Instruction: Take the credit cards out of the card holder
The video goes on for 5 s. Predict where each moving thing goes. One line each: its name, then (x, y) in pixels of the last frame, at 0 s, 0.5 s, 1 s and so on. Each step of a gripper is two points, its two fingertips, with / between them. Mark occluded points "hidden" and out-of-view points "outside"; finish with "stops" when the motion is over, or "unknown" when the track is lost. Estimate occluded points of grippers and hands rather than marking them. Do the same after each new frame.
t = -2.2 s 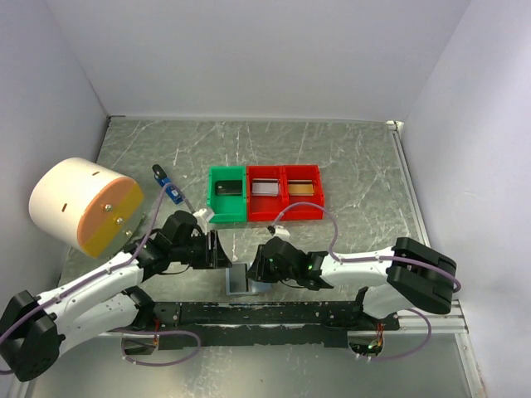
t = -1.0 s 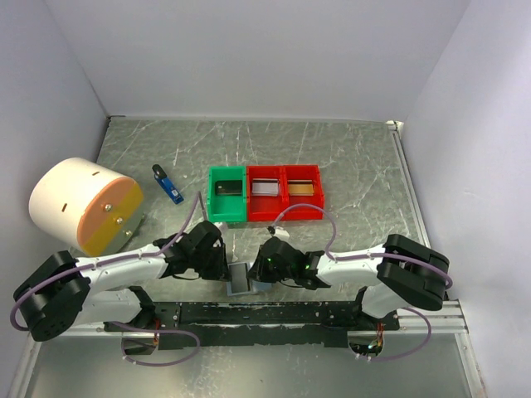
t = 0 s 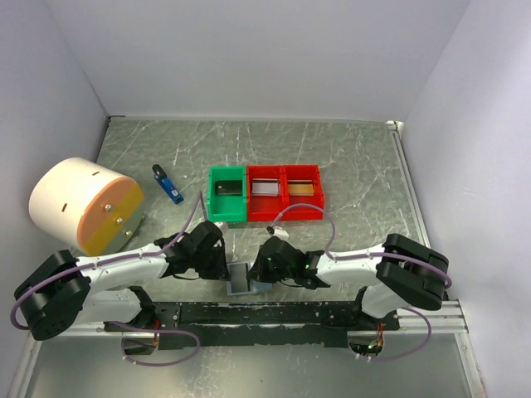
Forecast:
black credit card: (239, 278) (239, 278) (240, 278) (240, 278) (241, 277) (242, 277) (242, 277) (243, 277) (244, 277) (249, 276) (250, 275)
robot's left gripper: (229, 279)/(229, 279) (229, 278)/(229, 278) (229, 278)/(229, 278) (228, 278)/(228, 278) (228, 273)/(231, 273) (234, 277)/(237, 277) (235, 277)/(237, 277) (235, 277)/(236, 277) (234, 277)/(236, 277) (233, 276)/(236, 276) (240, 271)/(244, 272)

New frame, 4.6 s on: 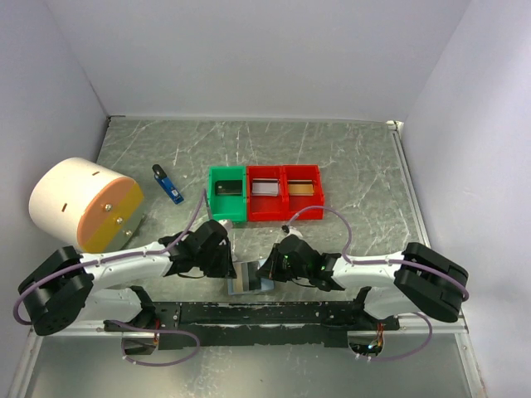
black credit card: (250, 276) (251, 275) (251, 276) (252, 276) (252, 275) (252, 275) (254, 273) (255, 273) (257, 269) (260, 262) (262, 257)
robot's left gripper: (233, 276)/(236, 276) (240, 274)/(244, 275) (240, 279)/(242, 279) (240, 279)/(242, 279) (240, 279)/(242, 279) (241, 279)/(242, 279) (240, 279)/(242, 279) (239, 278)/(241, 278) (239, 278)/(241, 278) (229, 272)/(240, 273) (200, 227)/(227, 228)
robot's right gripper: (257, 273)/(258, 273) (257, 273)/(258, 273) (256, 275)/(258, 276) (255, 276)/(256, 276) (257, 275)/(259, 276) (252, 274)/(254, 275) (255, 273)/(255, 273) (256, 272)/(257, 273) (255, 271)/(256, 271) (261, 264)/(261, 264) (263, 255)/(264, 255)

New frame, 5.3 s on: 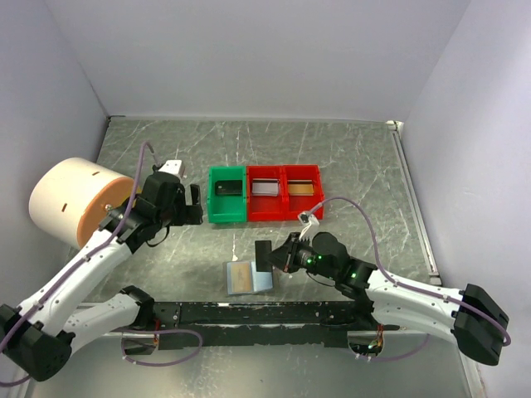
black credit card: (263, 255) (255, 235) hidden hidden hidden hidden hidden hidden hidden (231, 187) (231, 187)
robot's left gripper: (174, 212)/(202, 212) (169, 212)/(198, 212) (153, 205)/(183, 202) (146, 205)/(176, 199) (141, 204)/(171, 198) stops
robot's right gripper: (264, 256)/(265, 256) (257, 239)/(258, 238) (243, 208)/(244, 208) (232, 199)/(233, 198) (230, 187)/(230, 186) (230, 188)/(230, 187) (230, 187)/(231, 185) (232, 193)/(234, 186) (234, 190)/(237, 183) (230, 182)/(235, 176) (241, 185)/(250, 183)

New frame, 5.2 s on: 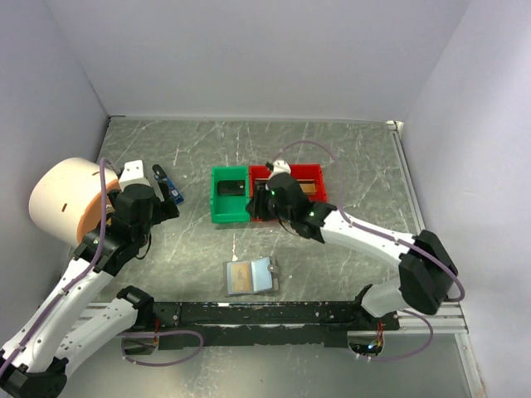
robot's right gripper: (246, 208)/(254, 207) (229, 268)/(246, 264) (226, 265)/(245, 261) (230, 271)/(248, 268) (233, 273)/(249, 271) (228, 270)/(246, 269) (227, 270)/(246, 268) (232, 269)/(246, 268) (221, 267)/(241, 265) stops

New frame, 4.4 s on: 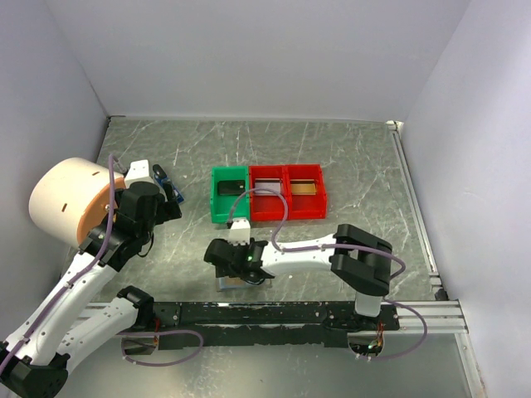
blue-lined card holder: (243, 274) (243, 274) (242, 273) (239, 272) (233, 270) (231, 269) stops
gold credit card: (235, 273) (235, 273) (235, 272) (232, 271) (227, 269) (225, 268) stops
robot's left gripper: (144, 206)/(174, 200) (144, 206)/(174, 200) (144, 206)/(174, 200) (152, 207)/(181, 203) (195, 251)/(213, 246) (206, 269)/(215, 265) (210, 274)/(217, 270) stops
robot's right gripper: (222, 268)/(242, 266) (224, 266)/(241, 266) (223, 267)/(241, 265) (222, 265)/(236, 265) (219, 263)/(232, 264) (218, 263)/(231, 264) stops

